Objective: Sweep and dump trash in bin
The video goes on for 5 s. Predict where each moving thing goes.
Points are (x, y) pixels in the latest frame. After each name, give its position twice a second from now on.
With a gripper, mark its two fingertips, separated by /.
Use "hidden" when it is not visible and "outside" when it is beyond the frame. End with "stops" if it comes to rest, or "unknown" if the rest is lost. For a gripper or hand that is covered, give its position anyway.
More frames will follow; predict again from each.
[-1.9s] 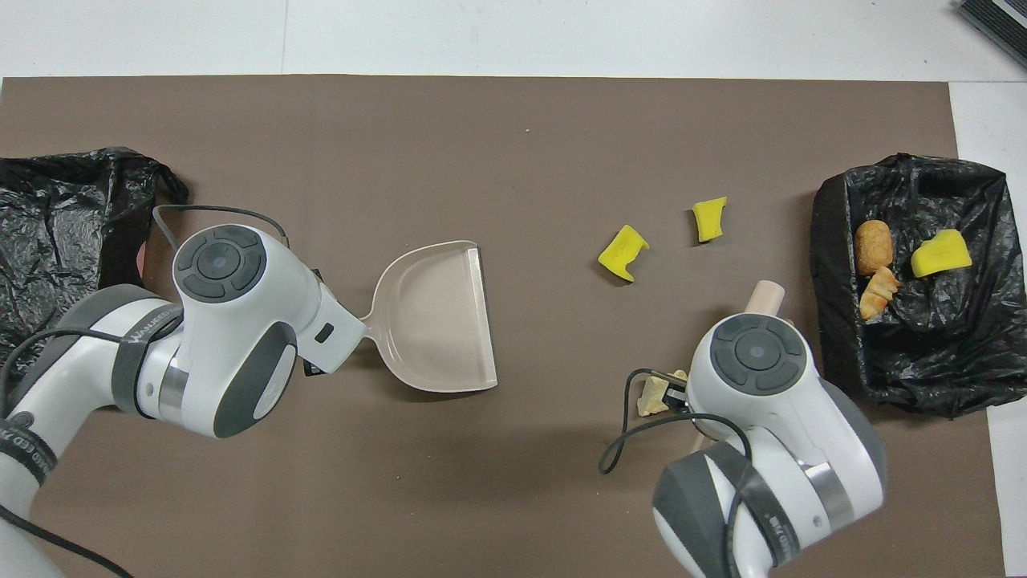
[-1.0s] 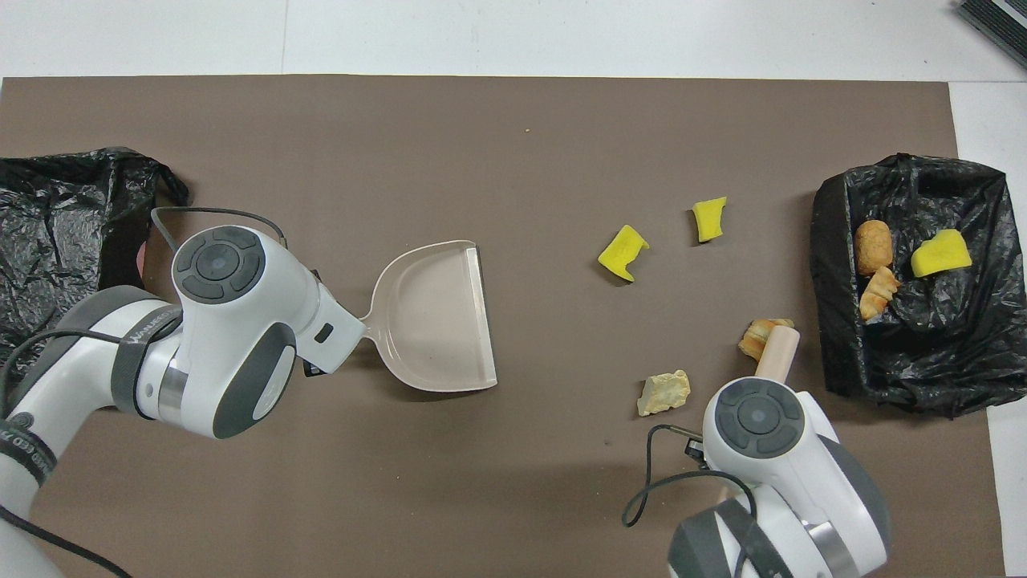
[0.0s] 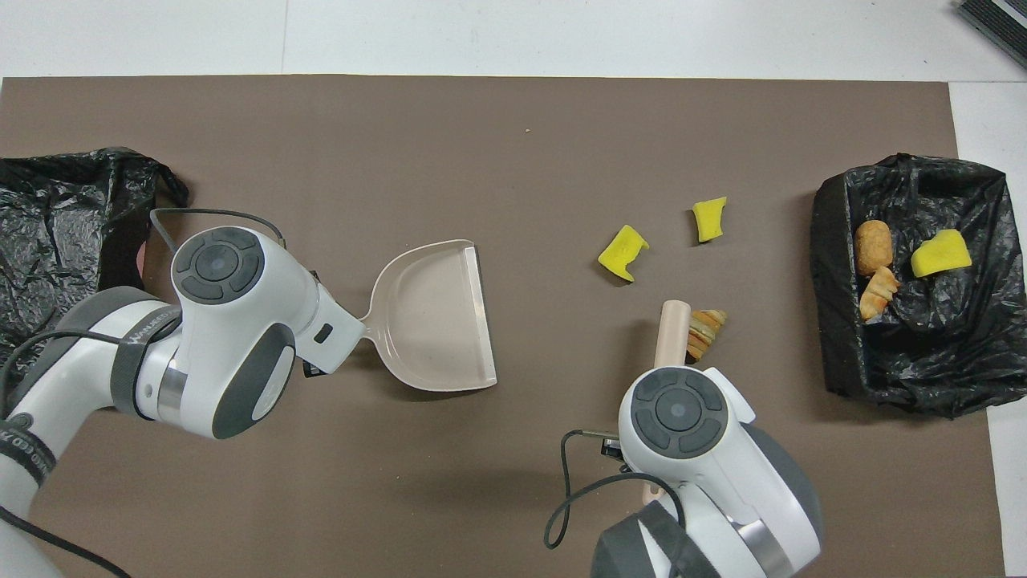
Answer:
beige hand brush: (663, 403) (701, 429) (674, 467) (640, 432) (606, 376) (599, 321) (658, 297) (726, 280) (754, 255) (678, 276) (593, 307)
larger yellow sponge piece: (623, 252) (623, 252) (623, 252) (623, 252) (621, 249) (618, 238) (621, 241) (623, 241) (623, 241) (608, 248) (543, 279)
smaller yellow sponge piece: (709, 218) (709, 218) (709, 218) (709, 218) (709, 218) (709, 218) hidden hidden (707, 209) (640, 226) (557, 255)
pale bread chunk: hidden hidden (663, 390) (638, 360) (605, 320) (580, 295) (576, 295) (576, 295) (576, 295) (576, 295) (560, 317)
robot's right gripper: (665, 461)/(646, 458) (700, 490)/(680, 484) (667, 527)/(649, 516) (626, 498)/(611, 488) (584, 427)/(569, 418) (574, 370)/(557, 362) (648, 355)/(629, 352) (763, 318)/(745, 319) (768, 291)/(751, 293) (700, 310)/(683, 314) (607, 347)/(590, 350)

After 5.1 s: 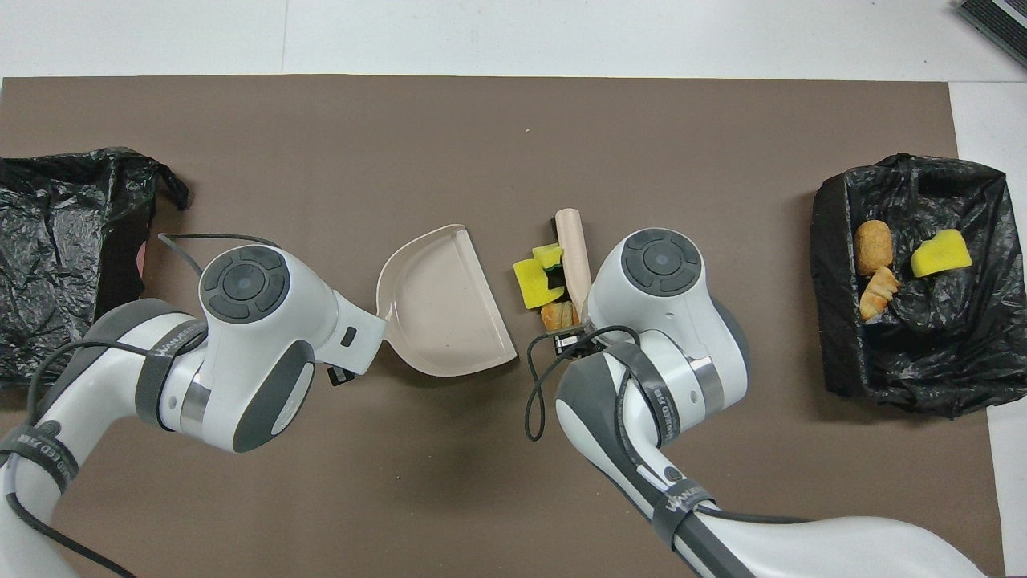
beige dustpan: (425, 310) (426, 308) (428, 309) (434, 319) (443, 329) (446, 331) (446, 331) (444, 329) (435, 319) (417, 300) (381, 276)
beige hand brush: (584, 310) (518, 330) (505, 332) (581, 322) (684, 332) (747, 354) (713, 371) (598, 371) (518, 369) (504, 351) (493, 335)
larger yellow sponge piece: (536, 283) (473, 324) (442, 346) (446, 357) (454, 367) (457, 369) (457, 369) (445, 359) (430, 346) (416, 329) (381, 304)
smaller yellow sponge piece: (549, 258) (483, 289) (460, 303) (474, 311) (484, 322) (488, 324) (488, 324) (452, 316) (421, 305) (401, 288) (358, 265)
striped croissant piece: hidden (698, 323) (698, 323) hidden (698, 323) (698, 323) (663, 324) (558, 322) (481, 320) (460, 305) (425, 274)
pale bread chunk: (558, 320) hidden hidden (552, 332) (552, 332) (552, 332) (552, 332) (498, 337) (454, 338) (435, 325) (400, 299)
robot's left gripper: (344, 350)/(337, 331) (345, 348)/(338, 329) (345, 346)/(339, 327) (351, 349)/(348, 329) (358, 353)/(355, 333) (362, 354)/(358, 335) (362, 354)/(358, 335) (362, 354)/(358, 335) (357, 351)/(351, 332) (346, 344)/(338, 326) (328, 334)/(317, 318)
robot's right gripper: (601, 349)/(585, 352) (530, 370)/(514, 374) (509, 380)/(491, 383) (591, 370)/(572, 371) (694, 383)/(675, 383) (756, 400)/(737, 399) (735, 415)/(717, 416) (590, 416)/(573, 416) (522, 422)/(505, 423) (517, 397)/(500, 398) (504, 387)/(486, 388)

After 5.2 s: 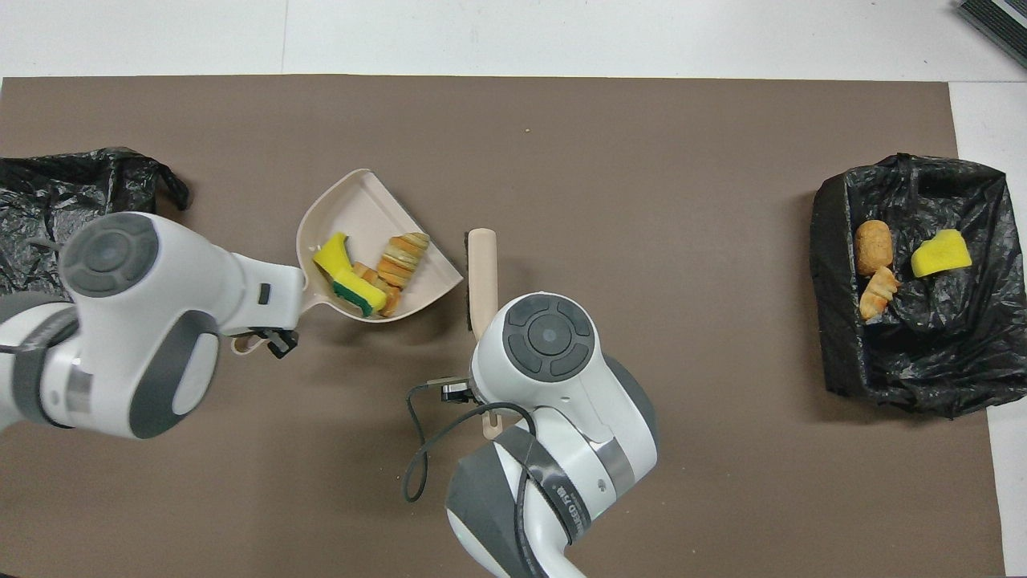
beige dustpan: (359, 263) (204, 220) (51, 220) (2, 261) (8, 297) hidden (8, 212) (43, 135) (174, 105) (311, 134) (404, 179)
beige hand brush: (486, 334) (471, 396) (472, 459) (485, 471) (486, 465) stops
larger yellow sponge piece: (358, 291) (210, 252) (47, 244) (3, 273) hidden (29, 297) (39, 294) (52, 328) stops
smaller yellow sponge piece: (332, 254) (175, 220) (27, 214) hidden hidden (6, 275) (5, 276) (3, 275) hidden hidden hidden
striped croissant piece: (403, 258) (255, 204) (85, 185) (19, 227) (20, 270) (10, 294) (21, 285) (43, 284) hidden hidden hidden
pale bread chunk: (379, 286) (235, 244) (77, 233) (16, 260) hidden (74, 287) (74, 287) (74, 287) hidden hidden hidden
robot's left gripper: (287, 326)/(274, 311) (141, 310)/(121, 297) outside outside outside outside outside outside (148, 182)/(121, 177) (365, 227)/(341, 228) (471, 272)/(450, 272)
robot's right gripper: (497, 392)/(479, 394) (482, 448)/(463, 450) (484, 517)/(466, 519) (503, 526)/(485, 527) (497, 515)/(480, 515) (501, 511)/(471, 511) (504, 492)/(443, 490) (551, 417)/(484, 405) (684, 336)/(613, 314) (820, 289)/(735, 274) (877, 266)/(788, 246)

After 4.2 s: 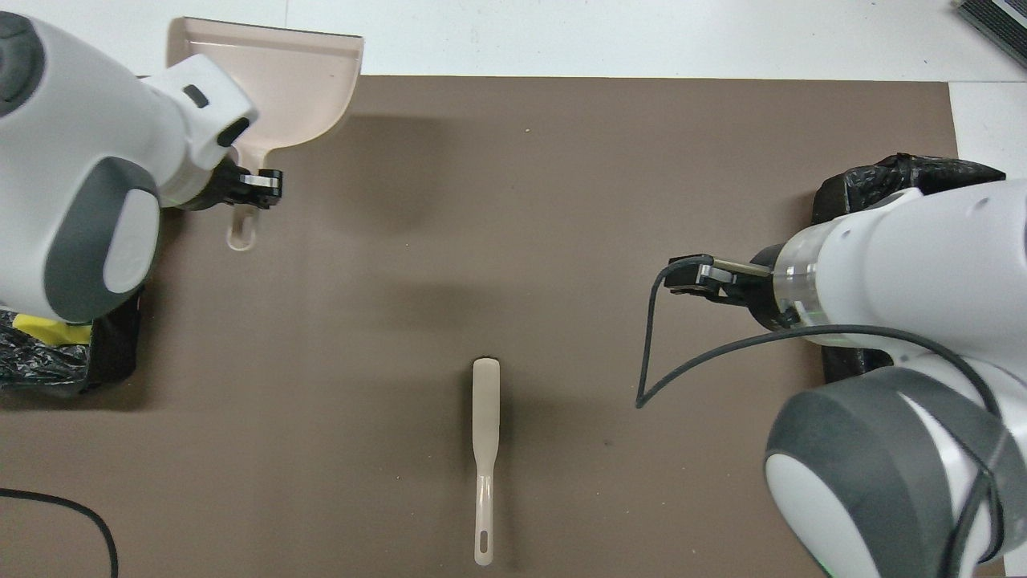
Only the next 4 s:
beige dustpan: (262, 109) (355, 155) (448, 201) (489, 225) (493, 230) stops
robot's left gripper: (266, 199)/(241, 198) (435, 251)/(413, 252) (485, 283)/(465, 283) (497, 298)/(477, 298) (517, 294)/(473, 296) (475, 259)/(415, 269) (323, 245)/(255, 251) (186, 282)/(107, 283) (128, 301)/(37, 303)
robot's right gripper: (757, 304)/(680, 283) (856, 282)/(768, 264) (881, 259)/(792, 240) (891, 264)/(803, 247) (897, 273)/(808, 257) (908, 273)/(816, 259) stops

